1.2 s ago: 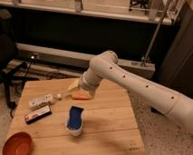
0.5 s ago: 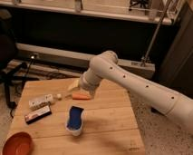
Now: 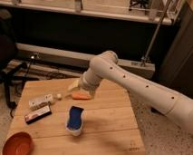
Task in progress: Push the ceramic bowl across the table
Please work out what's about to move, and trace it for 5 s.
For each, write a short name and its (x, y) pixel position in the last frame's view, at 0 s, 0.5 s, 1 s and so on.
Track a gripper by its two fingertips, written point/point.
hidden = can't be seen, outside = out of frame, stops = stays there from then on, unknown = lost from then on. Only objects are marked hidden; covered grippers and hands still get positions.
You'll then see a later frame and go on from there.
robot's right gripper: (88, 97)/(66, 92) (88, 97)/(66, 92) (88, 97)/(66, 92) (69, 102)/(43, 106) (28, 130)/(9, 143) outside outside outside outside outside outside

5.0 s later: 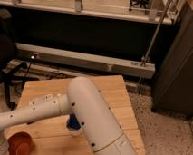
red-brown ceramic bowl: (19, 146) (21, 142) (28, 133) (36, 124) (44, 120) (51, 117) (61, 114) (69, 111) (77, 108) (85, 105) (93, 102)
robot's right gripper: outside outside (9, 153)/(8, 153) (20, 135)/(18, 137) (24, 128)/(22, 130) (34, 124)/(32, 125) (44, 121)/(43, 122) (53, 117)/(52, 118) (62, 113)/(61, 114) (69, 110)/(67, 110) (77, 105)/(76, 106)

